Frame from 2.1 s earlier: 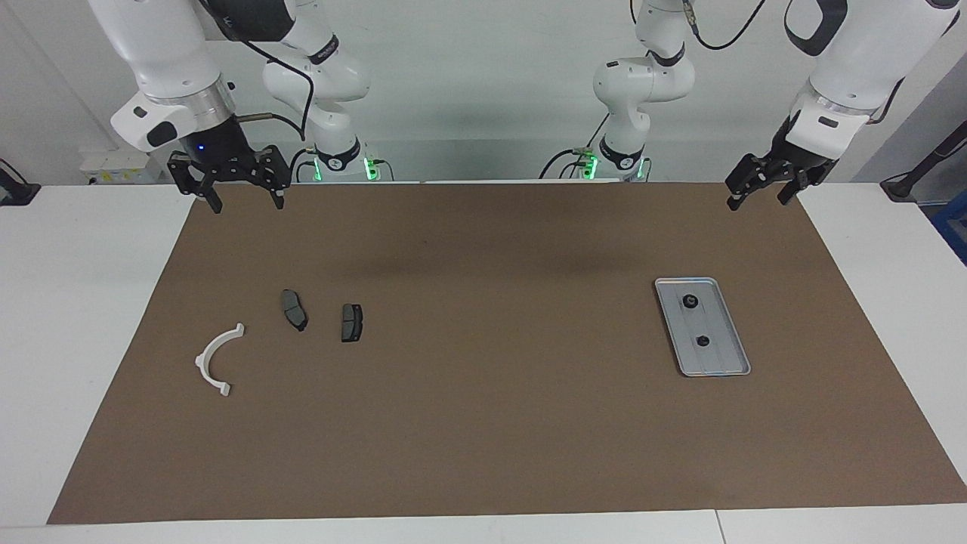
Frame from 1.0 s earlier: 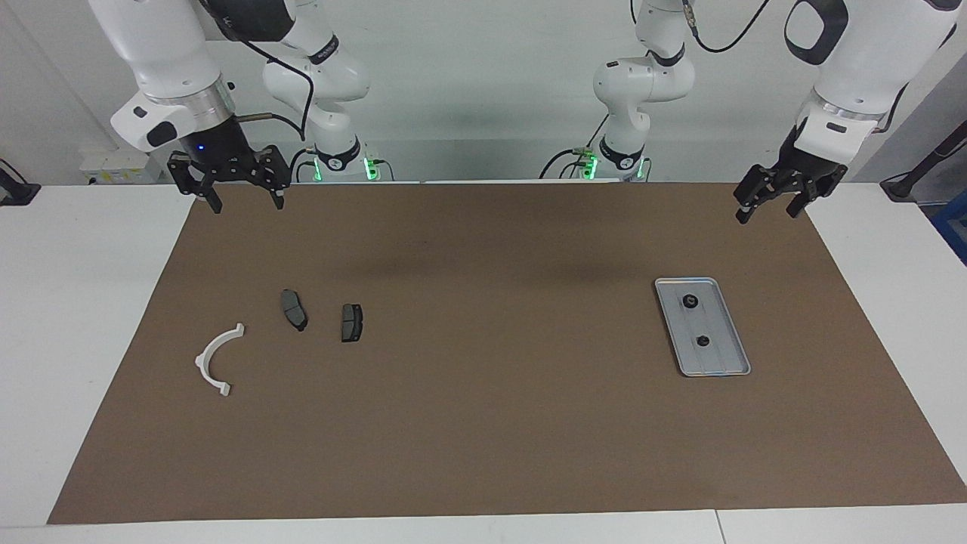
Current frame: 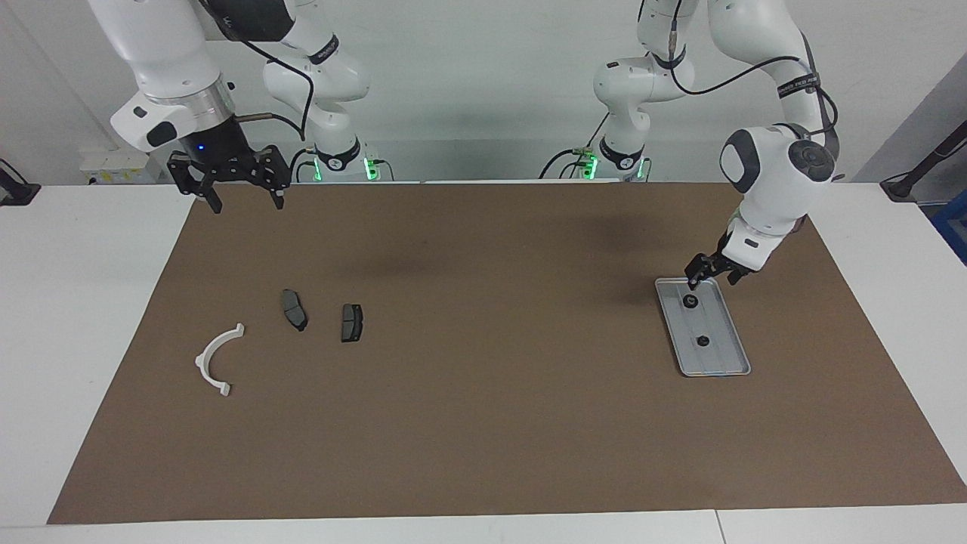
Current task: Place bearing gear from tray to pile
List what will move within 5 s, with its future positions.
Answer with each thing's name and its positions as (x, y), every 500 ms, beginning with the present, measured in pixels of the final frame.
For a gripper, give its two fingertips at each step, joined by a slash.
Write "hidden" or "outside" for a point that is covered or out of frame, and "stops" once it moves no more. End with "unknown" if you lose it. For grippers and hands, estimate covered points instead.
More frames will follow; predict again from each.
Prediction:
larger black bearing gear: (689, 301) (689, 301) (689, 301) (689, 301) (689, 301) (653, 300) (577, 303) (505, 308) stops
robot's left gripper: (694, 288)/(730, 282) (682, 298)/(705, 295) (680, 304)/(702, 300) (681, 305)/(700, 302) (685, 305)/(698, 303) (660, 306)/(673, 301) (556, 302)/(569, 295) (503, 317)/(515, 310) (502, 317)/(514, 310) (500, 316)/(512, 310) (521, 324)/(553, 307)
robot's right gripper: (220, 209)/(278, 205) (220, 209)/(278, 205) (222, 209)/(279, 205) (229, 215)/(284, 211) (261, 241)/(312, 239) (309, 267)/(356, 269) (326, 279)/(371, 284) stops

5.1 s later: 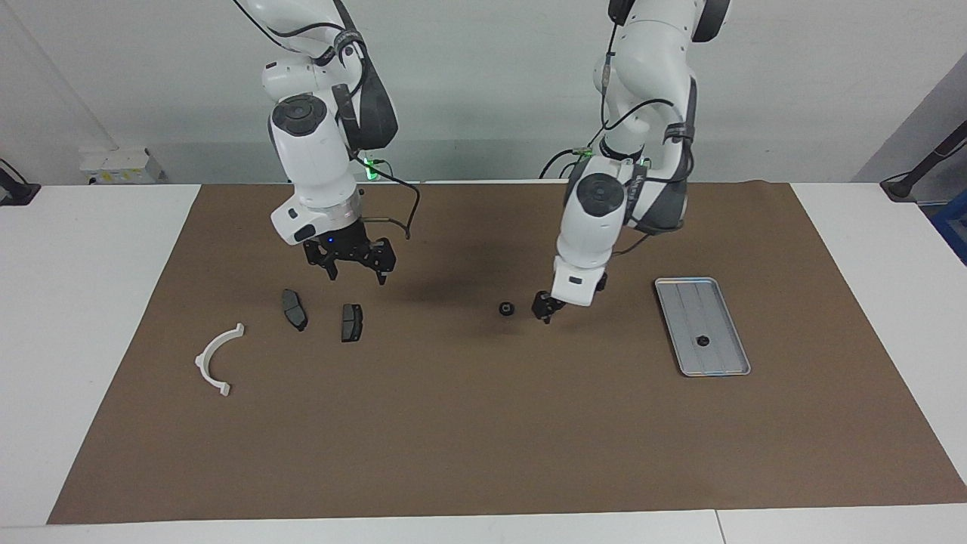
larger black bearing gear: (506, 308) (506, 308) (506, 308) (506, 308) (506, 308) (506, 308) (506, 308) (506, 308) (502, 308) (450, 304) (329, 312)
smaller black bearing gear: (703, 340) (703, 340) (703, 340) (703, 340) (703, 340) (703, 340) (707, 334) (713, 323) (700, 321) (645, 315) (552, 310)
robot's left gripper: (551, 321)/(586, 304) (678, 326)/(718, 320) (692, 338)/(730, 335) (697, 343)/(722, 340) (695, 344)/(715, 341) (699, 344)/(708, 343) (705, 340)/(714, 339) (714, 325)/(724, 323) (704, 326)/(713, 323) (653, 321)/(662, 317) (537, 309)/(546, 304)
robot's right gripper: (337, 277)/(382, 282) (406, 264)/(449, 273) (458, 276)/(500, 286) (486, 296)/(524, 309) (489, 306)/(528, 318) (489, 308)/(527, 318) (492, 307)/(526, 316) (496, 310)/(522, 316) (501, 312)/(515, 316) (453, 309)/(470, 312) (298, 313)/(318, 310)

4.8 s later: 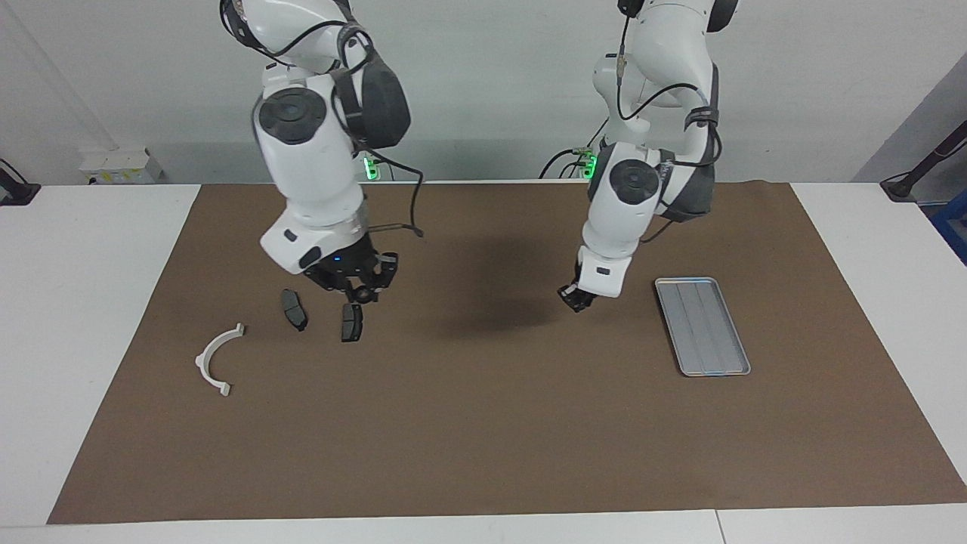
larger black bearing gear: (358, 295) (280, 341) (267, 373) (274, 383) (283, 390) stops
smaller black bearing gear: (576, 307) (512, 317) stops
robot's left gripper: (579, 310)/(588, 306) (509, 321)/(517, 316) (507, 325)/(516, 320) (507, 326)/(518, 320) (574, 317)/(605, 294) (709, 244)/(746, 226) (711, 209)/(752, 194) (722, 210)/(762, 199) (727, 211)/(767, 200) stops
robot's right gripper: (356, 298)/(376, 298) (267, 346)/(287, 343) (264, 378)/(282, 375) (268, 392)/(285, 389) (279, 397)/(296, 393) (287, 378)/(324, 373) (401, 309)/(445, 320) (473, 288)/(513, 302) (494, 306)/(533, 319) (496, 314)/(535, 327) (493, 315)/(528, 326)

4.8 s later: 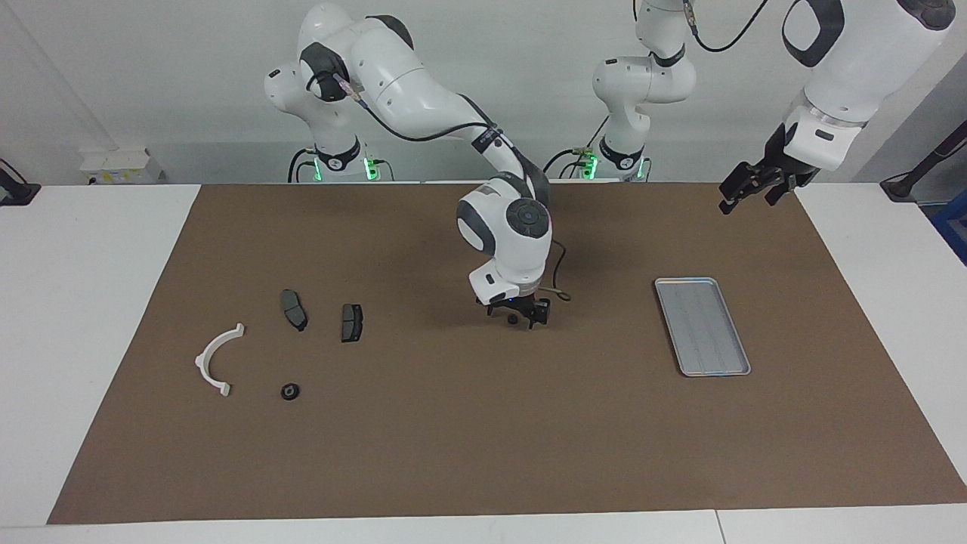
smaller black bearing gear: (512, 319) (512, 319) (509, 319) (465, 327) (374, 356) (341, 389) (351, 393) stops
robot's right gripper: (492, 314)/(530, 327) (497, 317)/(528, 327) (508, 321)/(518, 324) (472, 327)/(482, 329) (358, 357)/(371, 357) (337, 390)/(349, 389) (347, 395)/(358, 394) (339, 396)/(368, 393) (311, 376)/(360, 371) (270, 351)/(321, 349) (235, 257)/(290, 256)

